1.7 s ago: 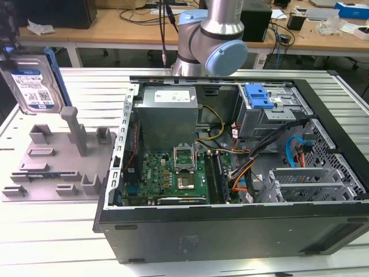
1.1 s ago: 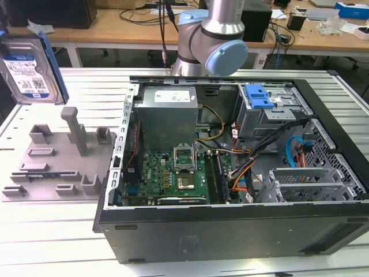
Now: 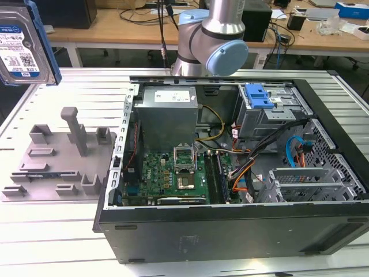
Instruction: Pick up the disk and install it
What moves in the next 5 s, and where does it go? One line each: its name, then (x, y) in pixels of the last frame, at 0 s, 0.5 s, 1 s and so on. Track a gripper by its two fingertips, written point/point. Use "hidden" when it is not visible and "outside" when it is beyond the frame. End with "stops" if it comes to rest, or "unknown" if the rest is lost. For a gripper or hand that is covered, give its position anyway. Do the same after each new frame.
hard disk in blue caddy: (19, 45) (19, 45) (20, 47) (22, 49) (34, 52) (45, 55) (57, 58) (68, 61) (82, 64) (98, 67) (114, 70)
gripper: outside outside outside outside (5, 29)/outside (15, 31)/(7, 38) (29, 33)/(22, 41) (45, 36)/(39, 43) (63, 38)/(57, 46) (81, 42)/(77, 49) (101, 45)/(97, 53)

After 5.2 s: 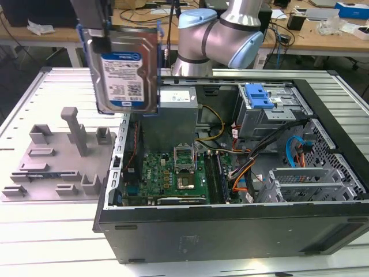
hard disk in blue caddy: (123, 72) (146, 76) (166, 79) (183, 83) (198, 85) (214, 88) (229, 91) (239, 93) (240, 93) (241, 94) (243, 95)
gripper: (108, 46)/(104, 54) (127, 49)/(125, 57) (149, 52)/(148, 61) (167, 55)/(168, 64) (195, 59)/(197, 69) (215, 62)/(218, 72) (220, 63)/(224, 73) (221, 63)/(224, 73) (221, 63)/(224, 73) (223, 63)/(226, 73) (225, 65)/(228, 76)

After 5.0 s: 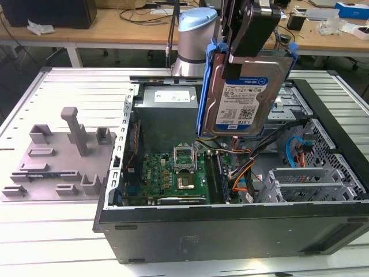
hard disk in blue caddy: (243, 95) (249, 101) (255, 107) (260, 111) (271, 114) (282, 118) (295, 121) (308, 123) (320, 125) (327, 126) (333, 127)
gripper: (225, 65)/(228, 76) (230, 70)/(234, 81) (237, 76)/(242, 88) (241, 79)/(246, 92) (253, 82)/(258, 96) (264, 86)/(271, 100) (278, 89)/(285, 103) (295, 92)/(304, 106) (311, 93)/(320, 107) (324, 93)/(334, 108) (329, 94)/(340, 109)

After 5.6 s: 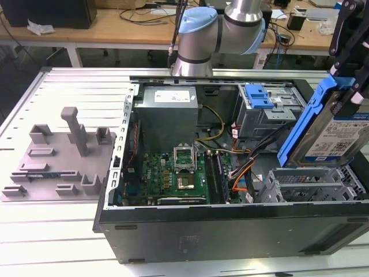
hard disk in blue caddy: (341, 128) (342, 129) (342, 130) (341, 132) (341, 133) (341, 134) (340, 136) (340, 138) (340, 139) (338, 141) (337, 143)
gripper: (330, 95)/(341, 110) (330, 96)/(341, 110) (331, 97)/(341, 112) (330, 99)/(341, 114) (330, 101)/(340, 116) (329, 102)/(340, 117) (329, 103)/(339, 118) (329, 105)/(339, 120) (328, 107)/(339, 122) (328, 109)/(338, 124) (326, 111)/(336, 126)

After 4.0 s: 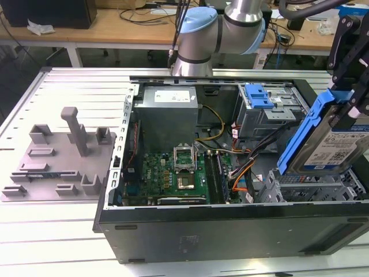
hard disk in blue caddy: (340, 139) (338, 141) (337, 143) (336, 146) (335, 148) (333, 150) (330, 154) (327, 159) (325, 161) (322, 165) (320, 168)
gripper: (328, 107)/(339, 122) (328, 109)/(338, 124) (326, 111)/(336, 126) (325, 115)/(335, 130) (324, 117)/(333, 132) (322, 120)/(332, 135) (320, 125)/(329, 141) (317, 130)/(326, 145) (315, 134)/(324, 149) (314, 137)/(322, 152) (311, 142)/(320, 157)

